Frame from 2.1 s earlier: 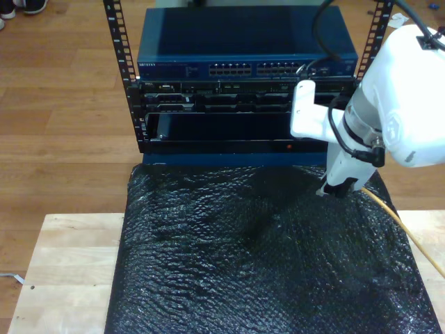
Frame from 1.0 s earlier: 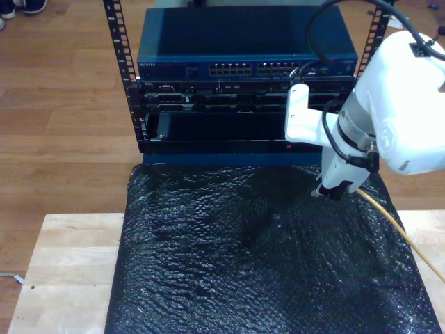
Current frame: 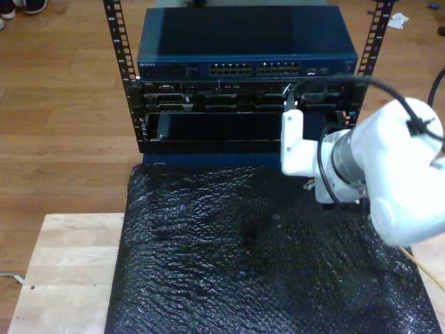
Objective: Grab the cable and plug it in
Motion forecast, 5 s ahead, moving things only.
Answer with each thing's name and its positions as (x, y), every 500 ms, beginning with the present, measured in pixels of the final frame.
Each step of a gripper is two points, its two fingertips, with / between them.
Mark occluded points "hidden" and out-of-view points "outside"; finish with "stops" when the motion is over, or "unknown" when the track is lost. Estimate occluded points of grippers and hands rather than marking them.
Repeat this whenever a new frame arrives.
yellow ethernet cable: (382, 224) (381, 221) (377, 212) (376, 201) (372, 196) (366, 192) (364, 195) (363, 199) (363, 192) (362, 182) (363, 178)
robot's right gripper: (320, 183)/(320, 177) (310, 154)/(311, 148) (301, 132)/(302, 126) (311, 113)/(312, 107) (307, 114)/(308, 109) (293, 99)/(294, 94) (295, 91)/(296, 86) (284, 105)/(284, 100) (283, 106)/(283, 100) (286, 83)/(286, 78) (295, 81)/(296, 76)

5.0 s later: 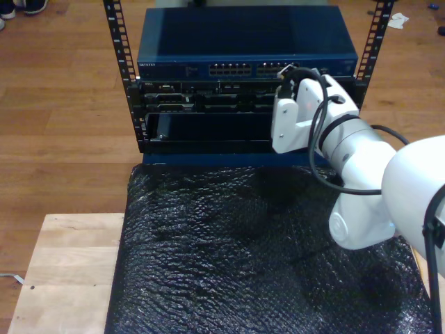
yellow ethernet cable: (363, 178) (371, 173) (370, 173) (368, 173) (366, 174) (363, 171) stops
robot's right gripper: (293, 82)/(293, 77) (315, 76)/(316, 71) (314, 79)/(315, 75) (307, 83)/(309, 79) (307, 80)/(308, 76) (305, 80)/(306, 76) (301, 75)/(302, 72) (301, 79)/(302, 76) stops

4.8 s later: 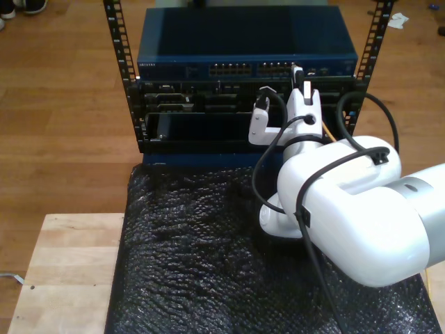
robot's right gripper: (301, 78)/(302, 74) (303, 78)/(304, 75) (301, 76)/(302, 73) (299, 74)/(300, 70) (298, 73)/(299, 69) (295, 81)/(298, 69) (306, 101)/(311, 77) (326, 97)/(333, 63) (395, 104)/(397, 63) outside outside

